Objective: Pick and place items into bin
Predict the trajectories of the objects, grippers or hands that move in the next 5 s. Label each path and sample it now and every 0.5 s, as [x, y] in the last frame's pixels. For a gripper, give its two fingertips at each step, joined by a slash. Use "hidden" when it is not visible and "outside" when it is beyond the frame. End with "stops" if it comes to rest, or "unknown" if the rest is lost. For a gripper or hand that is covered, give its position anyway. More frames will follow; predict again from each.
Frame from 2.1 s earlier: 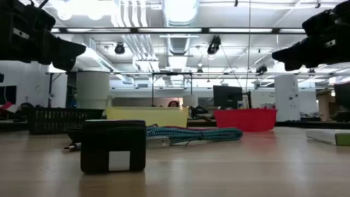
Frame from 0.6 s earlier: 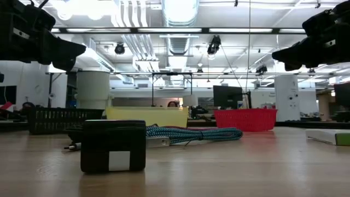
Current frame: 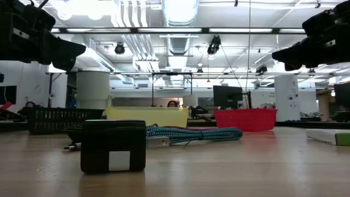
robot's left gripper: [83, 54]/[83, 54] [83, 55]/[83, 55] [83, 54]/[83, 54] [83, 55]/[83, 55] [83, 55]/[83, 55] [83, 54]/[83, 54] [83, 55]/[83, 55] [83, 55]/[83, 55] [83, 55]/[83, 55] [84, 49]/[84, 49] [87, 18]/[85, 17]
robot's right gripper: [271, 56]/[271, 56] [271, 56]/[271, 56] [271, 56]/[271, 56] [271, 56]/[271, 56] [271, 56]/[271, 56] [271, 56]/[271, 56] [271, 56]/[271, 56] [271, 56]/[271, 56] [271, 55]/[271, 55] [270, 45]/[270, 45] [271, 15]/[271, 15]

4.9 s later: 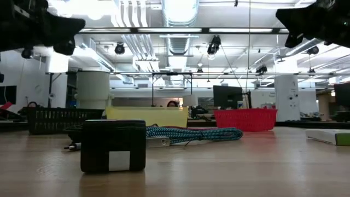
robot's left gripper: [85, 24]/[85, 23] [95, 18]/[90, 12] [96, 9]/[90, 0] [103, 13]/[98, 5] [104, 14]/[98, 6] stops
robot's right gripper: [274, 13]/[274, 13] [259, 20]/[255, 26] [242, 11]/[237, 20] [244, 0]/[234, 11] [228, 41]/[220, 49] [253, 64]/[244, 73] outside/[335, 91] outside outside outside outside

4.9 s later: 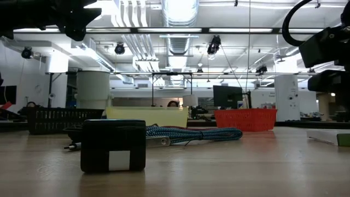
green and white flat box: [336, 137] [339, 137] [338, 137] [321, 122] [285, 85] [251, 69] [236, 73] [235, 81] [240, 88] [244, 97] hidden
robot's left gripper: [104, 16]/[99, 8] [104, 16]/[99, 8] [104, 16]/[99, 8] [105, 18]/[100, 10] [106, 20]/[101, 12] [106, 20]/[101, 12] [105, 17]/[100, 10] [104, 33]/[100, 27] [106, 33]/[101, 28] stops
robot's right gripper: outside outside outside outside [312, 83]/[312, 83] [240, 68]/[240, 68] [224, 69]/[224, 69] [223, 80]/[223, 80] [226, 86]/[226, 86] [229, 96]/[229, 96] [232, 103]/[232, 103]

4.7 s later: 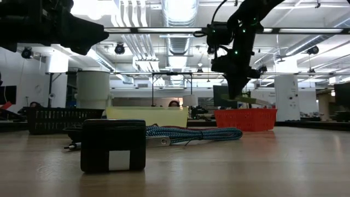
robot's right gripper: [232, 100]/[232, 100] [231, 103]/[232, 103] [228, 102]/[231, 103] [237, 96]/[240, 97] [276, 60]/[278, 65] outside outside outside outside outside outside

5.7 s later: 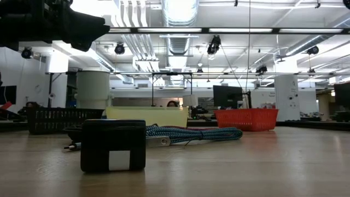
green and white flat box: hidden [320, 73] [279, 78] [249, 88] [244, 98] [241, 106] hidden hidden hidden hidden hidden
robot's right gripper: outside outside [272, 79]/[272, 79] [252, 91]/[252, 91] [248, 100]/[248, 100] [243, 107]/[243, 107] [245, 107]/[246, 107] [249, 102]/[252, 103] [219, 81]/[220, 82] [214, 40]/[208, 43] [219, 58]/[200, 60]

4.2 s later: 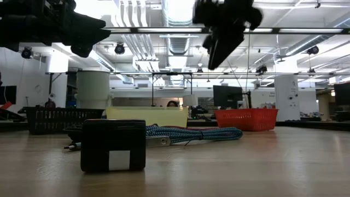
blue braided cable: [191, 134] [191, 134] [191, 134] [191, 134] [191, 134] [191, 134] [174, 107] [153, 73] [155, 70] [157, 86] [157, 104]
robot's left gripper: [109, 32]/[104, 25] [109, 32]/[104, 25] [109, 34]/[104, 26] [110, 39]/[105, 31] [111, 44]/[107, 37] [111, 43]/[107, 36] [111, 44]/[107, 37] [111, 43]/[107, 36] [110, 43]/[106, 36] [109, 48]/[105, 41] [110, 47]/[105, 41]
robot's right gripper: [213, 69]/[211, 70] [218, 39]/[207, 44] [215, 87]/[196, 83] [210, 120]/[197, 118] [222, 141]/[205, 139] [221, 139]/[215, 139] [192, 109]/[191, 109] [163, 78]/[163, 78] [165, 72]/[165, 72] [163, 93]/[163, 93] [161, 97]/[162, 98]

